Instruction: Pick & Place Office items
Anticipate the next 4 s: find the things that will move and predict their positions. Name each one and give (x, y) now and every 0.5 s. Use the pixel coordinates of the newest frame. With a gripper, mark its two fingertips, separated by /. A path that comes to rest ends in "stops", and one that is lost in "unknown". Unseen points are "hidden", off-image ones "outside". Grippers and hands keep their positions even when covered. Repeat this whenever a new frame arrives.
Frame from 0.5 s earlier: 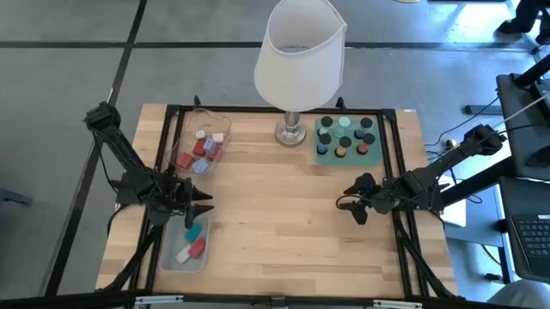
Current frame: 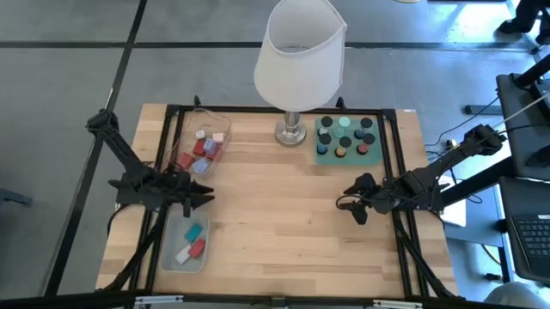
robot's left gripper: (214, 192)/(215, 198) (212, 169)/(213, 172) (210, 159)/(211, 160) (210, 157)/(211, 159) (200, 144)/(205, 149) (194, 139)/(202, 146) (194, 139)/(202, 146) (192, 136)/(201, 143) (178, 126)/(189, 129)
robot's right gripper: (340, 205)/(344, 193) (341, 203)/(344, 191) (343, 191)/(346, 182) (345, 190)/(346, 182) (348, 187)/(347, 180) (351, 183)/(346, 177) (351, 181)/(346, 176) (350, 157)/(348, 154) (355, 138)/(356, 138)

